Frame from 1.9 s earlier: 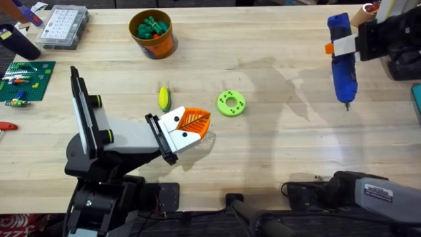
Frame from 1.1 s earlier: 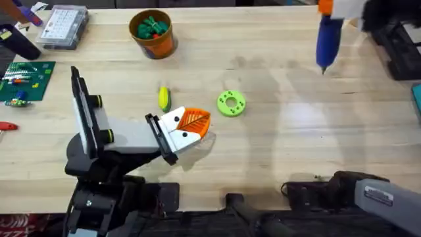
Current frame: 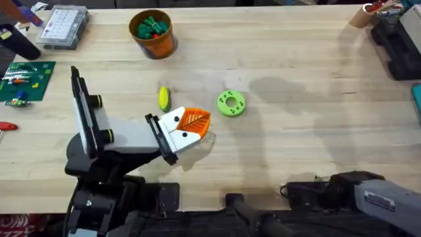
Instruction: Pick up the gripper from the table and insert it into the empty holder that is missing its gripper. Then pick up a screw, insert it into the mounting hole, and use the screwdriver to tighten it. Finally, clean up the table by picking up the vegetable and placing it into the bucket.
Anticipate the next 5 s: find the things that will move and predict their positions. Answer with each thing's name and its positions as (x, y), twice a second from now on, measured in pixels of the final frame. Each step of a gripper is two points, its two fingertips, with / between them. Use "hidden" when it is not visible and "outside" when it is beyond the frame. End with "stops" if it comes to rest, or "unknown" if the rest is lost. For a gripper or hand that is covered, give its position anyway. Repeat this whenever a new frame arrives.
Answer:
blue electric screwdriver: hidden hidden (210, 7) (198, 14) (184, 18) (170, 22) (165, 27) (167, 31) (168, 36) (165, 42) (159, 46)
right gripper: outside outside outside outside outside outside outside outside (151, 18)/(153, 4) (147, 30)/(149, 14) (141, 43)/(143, 26)

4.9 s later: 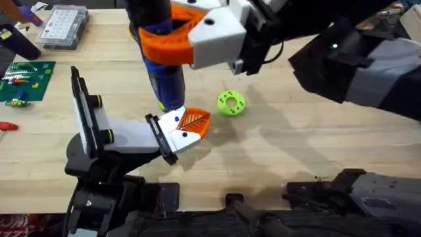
blue electric screwdriver: (160, 45) (158, 48) (155, 51) (153, 53) stops
right gripper: (141, 41)/(143, 24) (142, 51)/(143, 34) (143, 61)/(144, 44) (143, 68)/(144, 51) stops

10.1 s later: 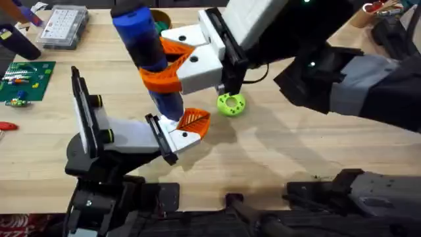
blue electric screwdriver: (149, 58) (149, 58) (149, 58) (149, 58) (149, 56) (149, 56) (149, 58) (149, 54) (151, 31) (169, 36) (217, 32)
right gripper: (140, 76)/(140, 57) (140, 76)/(140, 57) (140, 75)/(140, 57) (139, 75)/(139, 57) (138, 72)/(139, 54) (138, 70)/(139, 53) (140, 75)/(140, 57) (136, 66)/(137, 48) (119, 17)/(125, 3) (146, 30)/(153, 15) (199, 33)/(205, 23)

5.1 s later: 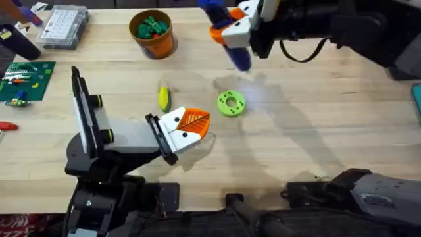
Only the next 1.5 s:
blue electric screwdriver: (228, 30) (274, 53) (278, 69) (282, 82)
right gripper: (211, 33)/(217, 24) (257, 58)/(262, 50) (261, 75)/(267, 65) (264, 89)/(271, 76)

